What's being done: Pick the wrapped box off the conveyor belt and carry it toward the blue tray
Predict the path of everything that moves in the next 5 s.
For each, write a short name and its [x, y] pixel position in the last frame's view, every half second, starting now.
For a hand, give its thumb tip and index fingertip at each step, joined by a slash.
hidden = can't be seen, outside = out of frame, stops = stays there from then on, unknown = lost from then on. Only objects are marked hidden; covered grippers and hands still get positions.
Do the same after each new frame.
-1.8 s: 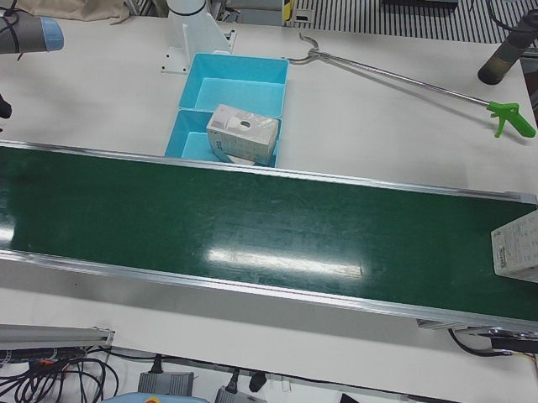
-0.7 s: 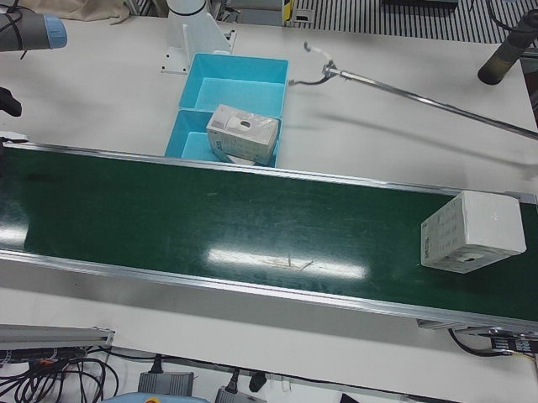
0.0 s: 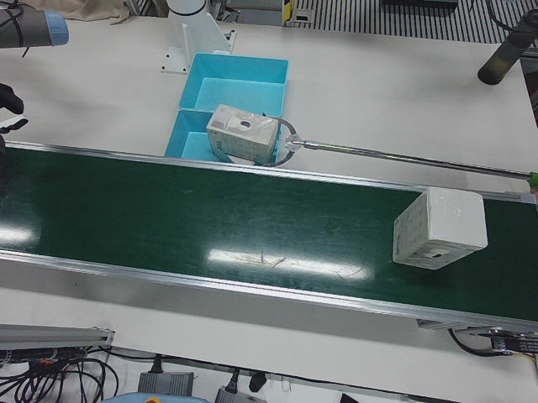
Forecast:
large wrapped white box: [440, 228] [412, 225] [383, 222] [354, 218] [320, 214] [286, 210] [256, 207] [229, 204] [202, 201] [178, 198] [154, 195]
small white carton: [242, 135] [242, 113] [241, 91] [241, 74] [241, 74] [241, 74] [241, 74] [241, 74] [241, 74] [236, 73] [232, 72]
small white carton: [238, 146] [238, 146] [238, 146] [237, 146] [231, 147] [226, 148] [220, 136] [211, 111] [204, 89] stops
metal reacher with green handle: [419, 162] [414, 151] [410, 140] [405, 132] [398, 132] [390, 133] [382, 121] [372, 98] [365, 79] [383, 84] [400, 90]
left black and white robot hand: [28, 121]/[0, 220] [37, 124]/[6, 225] [45, 128]/[12, 229] [53, 131]/[17, 232] [57, 134]/[21, 231] [62, 136]/[25, 230] [64, 139]/[28, 232] [63, 140]/[29, 235] stops
human hand on the right: [536, 180]/[533, 195] [536, 167]/[533, 184] [536, 155]/[532, 173] [534, 143]/[530, 162] [529, 134]/[523, 153] [523, 125]/[516, 143] [515, 116]/[507, 134] [503, 108]/[495, 126] [494, 102]/[486, 118] [508, 102]/[498, 118] [522, 102]/[511, 118]

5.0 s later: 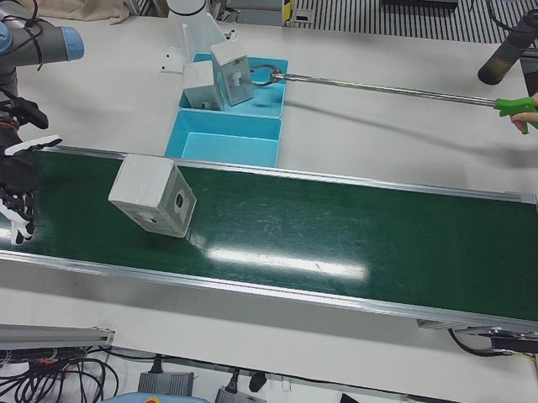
large wrapped white box: [153, 195] [127, 192] [101, 190] [77, 187] [55, 184] [46, 168] [52, 138] [64, 108] [121, 86] [162, 91] [202, 97]
metal reacher with green handle: [401, 90] [403, 93] [404, 97] [400, 97] [389, 92] [385, 88] [391, 85] [396, 83] [394, 86] [390, 85] [386, 84]
left black and white robot hand: [62, 139]/[29, 238] [64, 140]/[31, 238] [65, 141]/[33, 238] [67, 144]/[35, 238] [67, 147]/[38, 238] [62, 134]/[48, 220] [50, 102]/[66, 182] [47, 71]/[88, 147] [104, 51]/[140, 126] [142, 47]/[171, 122] [178, 45]/[201, 119]
human hand on the right: [523, 102]/[511, 118] outside outside outside outside [493, 102]/[483, 116] [491, 107]/[481, 119] [490, 116]/[480, 125] [487, 159]/[483, 157] [485, 147]/[477, 140] [484, 131]/[470, 119]

